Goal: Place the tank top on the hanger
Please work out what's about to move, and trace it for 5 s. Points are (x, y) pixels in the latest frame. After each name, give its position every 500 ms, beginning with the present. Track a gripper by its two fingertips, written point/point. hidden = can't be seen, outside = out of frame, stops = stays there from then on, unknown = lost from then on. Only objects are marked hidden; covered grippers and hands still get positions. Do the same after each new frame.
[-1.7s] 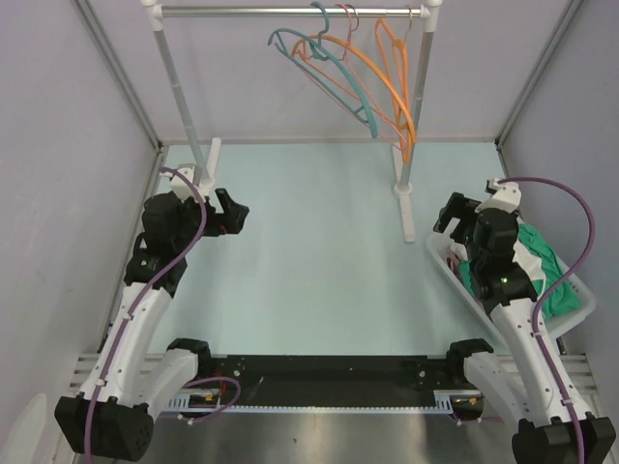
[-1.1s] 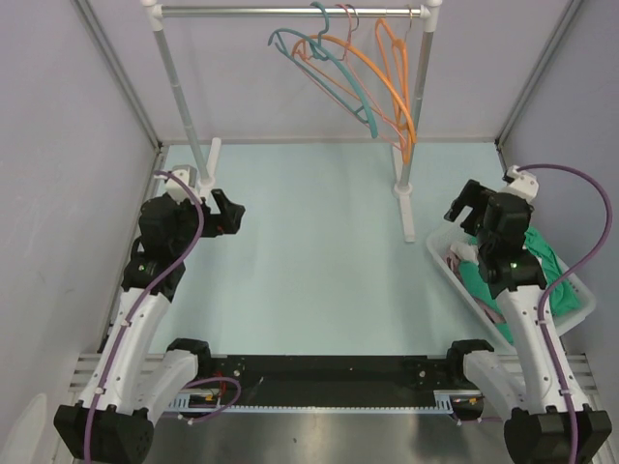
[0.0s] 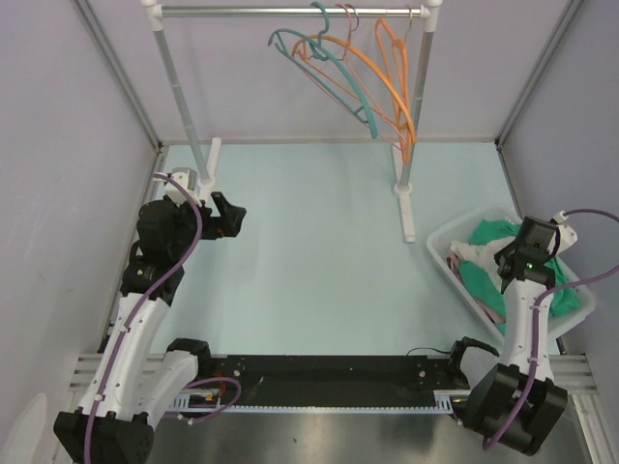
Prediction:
white tank top: (496, 261) (483, 243) (446, 237) (355, 263) (295, 281) (310, 271) (326, 261) stops
robot's right gripper: (509, 259)/(510, 261) (512, 208)/(512, 208) (452, 186)/(452, 186) (339, 239)/(339, 239) (321, 215)/(321, 215) (327, 231)/(358, 215) (364, 189)/(395, 174) (366, 124)/(387, 116) (380, 103)/(396, 99) (377, 104)/(393, 100) (373, 106)/(389, 102)

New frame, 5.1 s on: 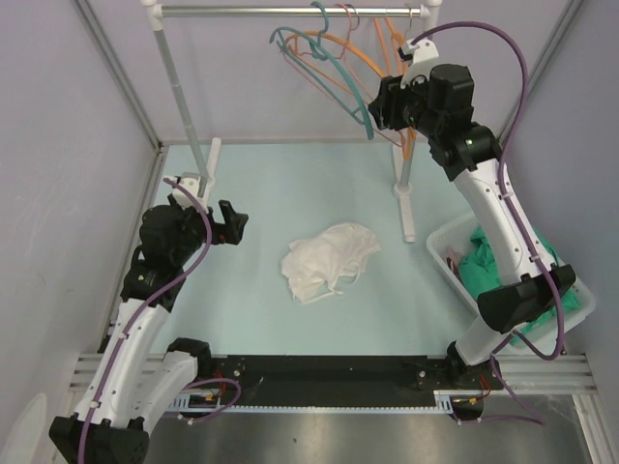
pink wire hanger: (345, 80) (346, 82) (344, 81) (339, 77) (348, 91) (357, 106) (371, 135) (385, 165) (398, 202) (395, 223) (394, 233)
orange plastic hanger: (356, 74) (357, 75) (357, 73) (353, 74) (360, 77) (367, 80) stops
robot's left gripper: (213, 210)/(246, 215) (214, 210)/(247, 215) (214, 210)/(247, 215) (214, 210)/(247, 215) (214, 210)/(247, 215) (214, 210)/(247, 215) (214, 210)/(247, 216) (218, 211)/(250, 217) (252, 229)/(283, 240) (273, 268)/(303, 275) (284, 262)/(297, 262)
robot's right gripper: (369, 107)/(387, 101) (360, 106)/(376, 99) (362, 103)/(362, 103) (357, 100)/(357, 100) (367, 96)/(367, 96) (379, 120)/(379, 120) (388, 136)/(388, 136) (408, 164)/(408, 164) (420, 217)/(420, 217) (416, 243)/(416, 243) (414, 245)/(414, 245)

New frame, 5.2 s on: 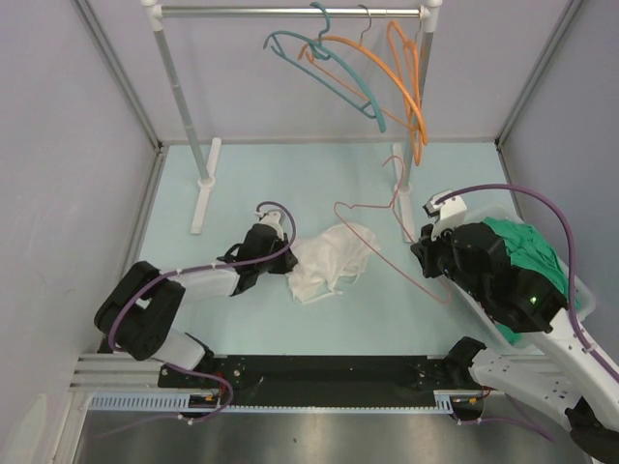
white tank top: (329, 259) (318, 246) (316, 246) (316, 246) (316, 246) (316, 246) (316, 246) (314, 246) stops
pink wire hanger: (394, 233) (392, 238) (384, 243) (381, 246) (381, 246) (381, 247) (377, 251) (360, 262) (346, 263) (340, 267) (344, 261)
robot's left gripper: (294, 259)/(296, 259) (286, 216)/(286, 216) (270, 240)/(296, 243) (290, 276)/(307, 284) (294, 277)/(309, 284) (303, 274)/(303, 274) (288, 241)/(288, 241) (274, 225)/(274, 225) (278, 229)/(278, 229) (267, 220)/(267, 220) (268, 216)/(268, 216)
robot's right gripper: (414, 245)/(414, 245) (411, 249)/(411, 249) (404, 256)/(404, 256) (403, 257)/(403, 257) (403, 258)/(403, 258) (403, 259)/(403, 259) (402, 262)/(402, 262) (389, 273)/(389, 273) (368, 268)/(368, 268) (367, 274)/(367, 274) (376, 272)/(376, 272)

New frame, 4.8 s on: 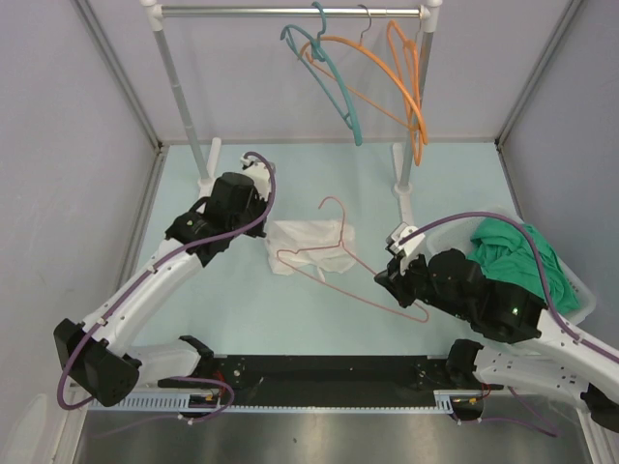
white tank top: (309, 246) (310, 246) (310, 245) (310, 245) (310, 246) (307, 245) (302, 249) (297, 253) (293, 255) (290, 257) (289, 259)
pink wire hanger: (348, 268) (339, 253) (335, 243) (336, 239) (337, 238) (329, 226) (320, 235) (309, 246) (298, 255) (295, 257) (288, 249)
robot's left gripper: (265, 218)/(265, 218) (272, 220)/(272, 220) (280, 222)/(280, 222) (268, 214)/(290, 226) (258, 203)/(286, 223) (248, 195)/(277, 218) (258, 190)/(284, 219) (289, 213)/(300, 244) (299, 238)/(299, 243) (299, 245)/(299, 245) (291, 231)/(291, 231)
robot's right gripper: (376, 276)/(376, 276) (365, 263)/(365, 263) (357, 253)/(357, 253) (364, 245)/(364, 245) (364, 247)/(364, 247) (362, 240)/(362, 240) (351, 244)/(351, 244) (344, 247)/(344, 247) (340, 255)/(340, 255) (341, 257)/(342, 246) (368, 221)/(387, 201)

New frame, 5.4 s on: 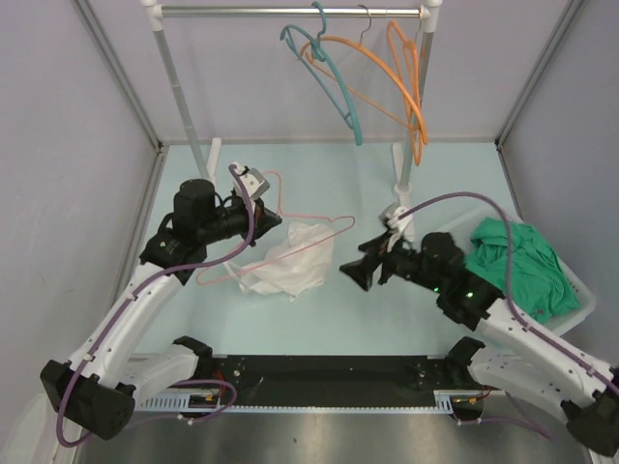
white tank top: (289, 261) (289, 261) (289, 261) (289, 261) (289, 261) (289, 261) (289, 261) (290, 261) (295, 259) (309, 253) (306, 262)
robot's right gripper: (340, 266)/(357, 247) (294, 308)/(314, 296) (285, 297)/(301, 293) (301, 290)/(301, 290) (327, 259)/(327, 259) (297, 293)/(305, 290) (287, 295)/(301, 290) (293, 286)/(293, 286) (336, 256)/(336, 256) (385, 243)/(387, 243) (358, 262)/(377, 262)

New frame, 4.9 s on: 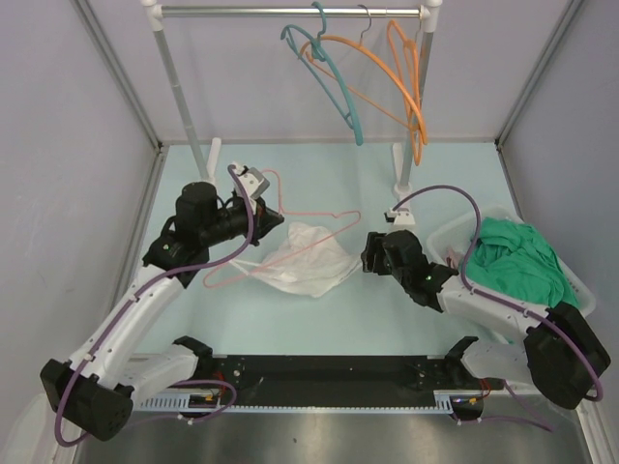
white tank top: (307, 261) (304, 263) (304, 262) (311, 255) (316, 249) (315, 248) (315, 248) (315, 248) (315, 246) (309, 250) (309, 258)
pink wire hanger: (281, 234) (287, 238) (288, 238) (290, 240) (293, 242) (293, 242) (292, 241) (293, 242) (294, 243) (296, 245) (299, 250)
robot's left gripper: (283, 217)/(283, 217) (289, 221)/(289, 221) (288, 220)/(288, 220) (287, 219)/(287, 219) (294, 225)/(294, 225) (294, 225)/(294, 225) (293, 224)/(293, 224) (294, 225)/(294, 225) (295, 226)/(295, 226) (296, 227)/(296, 227) (302, 236)/(302, 236)
robot's right gripper: (363, 255)/(382, 254) (342, 286)/(360, 285) (346, 287)/(352, 286) (377, 259)/(377, 259) (393, 239)/(394, 239) (393, 220)/(394, 221) (394, 220)/(394, 220) (391, 211)/(391, 211) (382, 203)/(383, 203) (362, 201)/(362, 201) (348, 204)/(368, 198)

